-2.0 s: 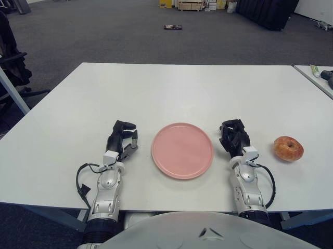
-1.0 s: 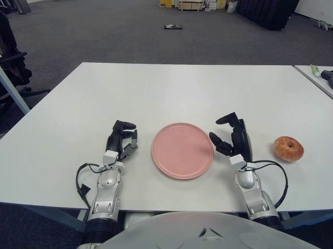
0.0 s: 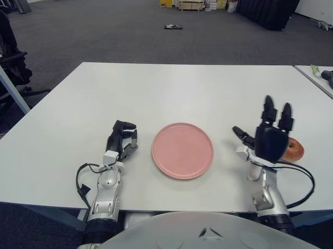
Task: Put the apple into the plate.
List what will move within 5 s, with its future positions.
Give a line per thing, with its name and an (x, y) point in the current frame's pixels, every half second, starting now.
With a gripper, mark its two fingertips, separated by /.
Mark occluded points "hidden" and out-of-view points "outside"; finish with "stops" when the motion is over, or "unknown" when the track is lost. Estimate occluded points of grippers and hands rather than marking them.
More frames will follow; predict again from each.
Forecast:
right gripper: (233, 127)/(268, 95) (251, 132)/(298, 103) (261, 136)/(311, 112) (263, 141)/(305, 121) (262, 141)/(302, 123) (261, 142)/(299, 126) (263, 138)/(297, 128) (267, 136)/(291, 132) (269, 135)/(284, 137) (275, 137)/(286, 141) (276, 135)/(286, 137)

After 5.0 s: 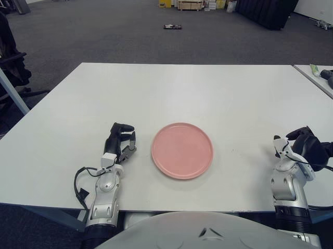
red apple: hidden hidden hidden (298, 159) (300, 159) (299, 158) (300, 159) (300, 159) (299, 158) (304, 157) (309, 155)
right gripper: (276, 135)/(286, 137) (278, 131)/(288, 133) (280, 128)/(290, 128) (287, 125)/(297, 125) (296, 136)/(323, 123) (293, 149)/(332, 126) (285, 155)/(331, 125) (278, 161)/(324, 126) (271, 164)/(311, 132) (274, 165)/(314, 136) (284, 164)/(322, 138)

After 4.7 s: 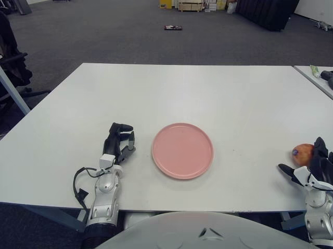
red apple: (307, 156) (311, 154) (315, 151) (317, 149) (310, 148) (299, 144) (294, 139) (294, 139) (294, 138) stops
right gripper: (278, 165)/(319, 137) (288, 164)/(324, 138) (298, 163)/(329, 140) (307, 163)/(332, 142) (310, 163)/(332, 143) (310, 159)/(332, 143) (302, 150)/(330, 138) (295, 146)/(326, 125) (289, 141)/(323, 112) (279, 136)/(309, 104) (270, 136)/(294, 103)

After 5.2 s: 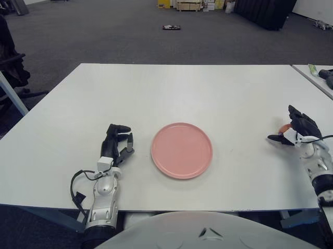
red apple: (291, 135) (294, 136) (296, 138) (299, 139) (300, 139) (303, 141) (305, 143) (305, 145) (304, 148) stops
right gripper: (267, 137)/(289, 105) (270, 140)/(291, 109) (273, 142)/(293, 112) (276, 145)/(295, 115) (277, 142)/(297, 116) (281, 140)/(296, 124) (284, 140)/(296, 130) (286, 141)/(296, 132) (288, 143)/(296, 134) (289, 139)/(297, 131) (289, 132)/(298, 125)

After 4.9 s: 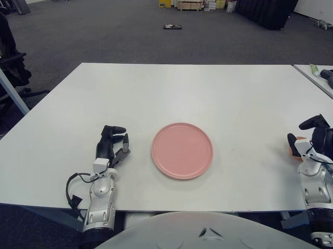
red apple: (304, 149) (304, 149) (304, 149) (304, 149) (304, 149) (304, 149) (305, 148) (301, 146) (289, 144) (277, 140) (272, 134)
right gripper: (289, 133)/(299, 127) (286, 127)/(295, 120) (284, 123)/(293, 115) (288, 130)/(308, 109) (291, 142)/(320, 109) (292, 153)/(319, 118) (294, 164)/(317, 127) (292, 163)/(313, 128) (285, 158)/(304, 124) (283, 154)/(302, 122) (279, 144)/(296, 120)

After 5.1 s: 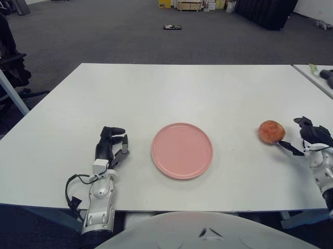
red apple: (272, 132) (266, 129) (265, 130) (270, 137) (270, 137) (270, 134) (266, 133) (266, 132) (267, 128) (267, 128) (262, 127)
right gripper: (278, 142)/(294, 120) (272, 140)/(283, 119) (261, 139)/(270, 109) (255, 141)/(264, 105) (252, 140)/(261, 102) (250, 139)/(259, 100) (252, 139)/(261, 101) (260, 140)/(275, 108) (264, 145)/(279, 117) (262, 142)/(275, 115) (258, 141)/(268, 113)

